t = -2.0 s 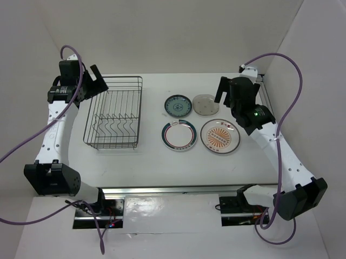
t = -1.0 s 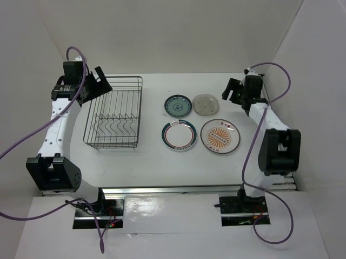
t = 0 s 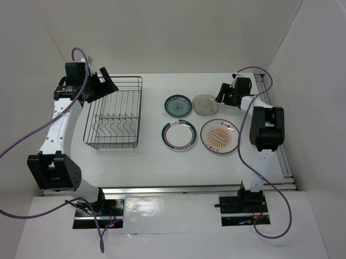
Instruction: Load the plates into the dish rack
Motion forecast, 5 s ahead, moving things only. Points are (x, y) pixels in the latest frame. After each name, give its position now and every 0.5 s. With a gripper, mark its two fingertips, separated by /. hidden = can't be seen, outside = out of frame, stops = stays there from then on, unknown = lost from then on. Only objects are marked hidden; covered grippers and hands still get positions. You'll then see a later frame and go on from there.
clear glass plate: (206, 105) (206, 105) (207, 103) (206, 89) (179, 81) (148, 93) (138, 92) (126, 91) (122, 102) (119, 107) (119, 110)
robot's left gripper: (101, 96)/(117, 89) (102, 96)/(118, 88) (102, 96)/(118, 88) (114, 95)/(128, 89) (128, 98)/(137, 93) (129, 97)/(137, 92) (130, 95)/(131, 94) (110, 87)/(112, 87) (110, 98)/(112, 98) (110, 101)/(112, 101) (109, 103)/(111, 103)
robot's right gripper: (216, 100)/(225, 102) (215, 105)/(219, 106) (217, 105)/(217, 105) (227, 91)/(227, 91) (190, 79)/(190, 79) (160, 92)/(160, 92) (154, 94)/(155, 94) (152, 96)/(167, 95) (167, 96)/(183, 94) (170, 98)/(186, 96) (173, 100)/(189, 98)

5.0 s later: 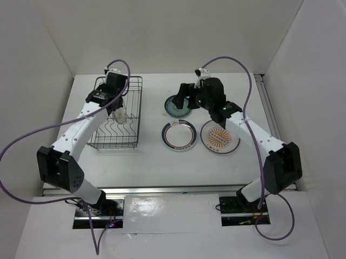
clear glass plate: (119, 110) (122, 112) (126, 117) (129, 121) stops
small blue patterned plate: (178, 106) (178, 106) (178, 106) (178, 106) (178, 106) (178, 106) (178, 106) (176, 106) (173, 94) (161, 95) (157, 101)
robot's left gripper: (109, 103)/(111, 103) (112, 105)/(114, 105) (117, 109)/(121, 109) (110, 107)/(128, 108) (112, 96)/(132, 97) (118, 96)/(137, 98) (119, 97)/(139, 99) (121, 98)/(139, 100) (132, 102)/(149, 104) (137, 99)/(153, 101) (147, 98)/(148, 98)
robot's right gripper: (173, 100)/(189, 98) (174, 101)/(189, 99) (176, 102)/(191, 100) (181, 98)/(196, 97) (187, 101)/(199, 102) (188, 107)/(197, 108) (187, 104)/(192, 105) (188, 105)/(188, 105) (186, 92)/(186, 92) (172, 87)/(172, 87) (169, 95)/(169, 95)

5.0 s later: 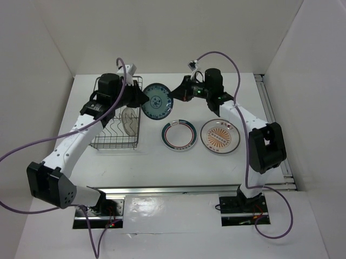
small blue patterned plate: (157, 101) (123, 97) (113, 100) hidden (119, 113) (120, 116) (124, 120) stops
robot's left gripper: (147, 98)/(148, 98) (120, 95)/(121, 95) (93, 97)/(94, 97) (103, 102)/(103, 102) (110, 108)/(111, 108) (112, 111)/(113, 111) (110, 110)/(117, 110) (99, 104)/(119, 103) (114, 97)/(134, 98) (118, 98)/(137, 100) (119, 98)/(138, 100)
robot's right gripper: (169, 95)/(169, 95) (159, 98)/(168, 94) (160, 100)/(169, 96) (160, 100)/(170, 96) (161, 98)/(171, 94) (161, 99)/(171, 95) (162, 97)/(172, 94) (171, 101)/(184, 99) (190, 131)/(206, 131) (181, 154)/(196, 155) (178, 145)/(192, 149)

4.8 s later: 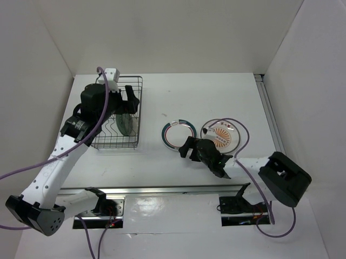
white plate with green and red rim: (179, 135) (175, 131) (169, 129) (168, 126) (176, 117) (174, 111) (168, 113) (171, 116) (162, 116) (116, 99) (98, 101)
robot's left gripper: (119, 98)/(138, 100) (121, 99)/(140, 101) (122, 99)/(141, 101) (123, 99)/(141, 101) (126, 100)/(144, 103) (134, 102)/(151, 104) (144, 101)/(159, 104) (158, 105)/(158, 105) (155, 107)/(155, 107) (99, 91)/(99, 91) (85, 92)/(85, 92)
robot's right gripper: (180, 149)/(194, 152) (176, 139)/(186, 144) (180, 140)/(181, 141) (180, 136)/(180, 136) (188, 124)/(189, 124) (191, 119)/(191, 119) (186, 118)/(187, 118) (190, 121)/(191, 121) (182, 119)/(195, 121) (182, 119)/(196, 120) (179, 122)/(194, 122)

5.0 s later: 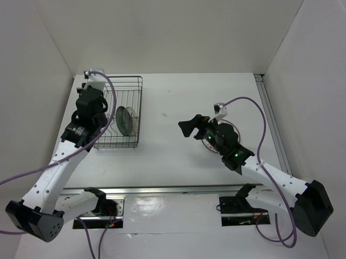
white plate with green and red rim: (97, 100) (105, 106) (109, 110) (110, 112) (111, 115) (113, 118) stops
robot's left gripper: (85, 92)/(85, 92) (93, 100)/(93, 100) (100, 104)/(100, 104) (99, 103)/(99, 103) (101, 106)/(101, 106) (106, 110)/(108, 110) (97, 107)/(113, 106) (88, 99)/(109, 95) (93, 100)/(114, 98) (96, 100)/(116, 98) (96, 100)/(117, 98)
robot's right gripper: (179, 122)/(194, 122) (179, 123)/(193, 123) (180, 124)/(194, 124) (179, 125)/(194, 124) (179, 125)/(193, 125) (179, 125)/(193, 125) (193, 124)/(209, 129) (213, 143)/(225, 157) (216, 149)/(225, 163) (221, 147)/(225, 159) (221, 146)/(224, 155)

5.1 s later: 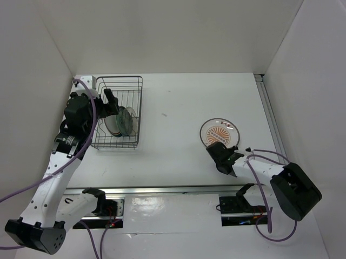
orange sunburst plate: (220, 135) (212, 136) (206, 133) (189, 129) (167, 126) (149, 115) (98, 99) (76, 91) (87, 93) (94, 98) (94, 103)
robot's left gripper: (96, 100)/(116, 98) (99, 100)/(120, 99) (123, 103)/(140, 106) (142, 107)/(154, 111) (151, 112)/(161, 116) (152, 111)/(153, 112) (80, 93)/(83, 93) (72, 92)/(74, 92) (80, 83)/(82, 83) (84, 97)/(86, 97) (84, 102)/(86, 101)
robot's right gripper: (222, 150)/(223, 154) (220, 149)/(220, 151) (217, 146)/(217, 147) (206, 137)/(207, 137) (186, 130)/(187, 130) (181, 127)/(187, 125) (180, 126)/(190, 124) (178, 129)/(188, 126) (181, 132)/(190, 127) (181, 133)/(191, 128) (181, 136)/(190, 131)

